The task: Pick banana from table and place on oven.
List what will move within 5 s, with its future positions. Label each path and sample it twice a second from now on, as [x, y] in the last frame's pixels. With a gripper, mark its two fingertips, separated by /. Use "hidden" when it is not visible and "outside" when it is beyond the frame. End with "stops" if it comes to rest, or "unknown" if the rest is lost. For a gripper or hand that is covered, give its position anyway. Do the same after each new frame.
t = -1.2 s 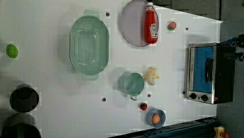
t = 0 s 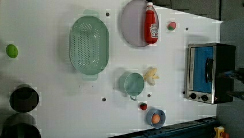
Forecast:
peeled toy banana: [151, 76] [151, 76] [151, 76] [151, 76] [152, 73] [164, 69] [192, 65] [231, 64] [241, 67] [237, 73] [232, 76]
black robot gripper: [218, 75]/[227, 93] [184, 67]/[193, 81] [162, 70]/[171, 82] [146, 75]/[155, 86] [143, 75]/[148, 81] [155, 72]/[159, 77] [184, 68]/[188, 74] [224, 66]/[228, 72] [236, 68]/[239, 74] [230, 75]/[234, 79] [228, 76]/[232, 81]

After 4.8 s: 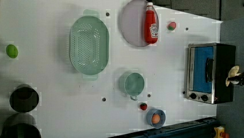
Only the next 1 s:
peeled toy banana: [234, 76] [230, 75] [228, 75]
black robot gripper: [228, 79]/[231, 82] [228, 72]/[234, 79] outside

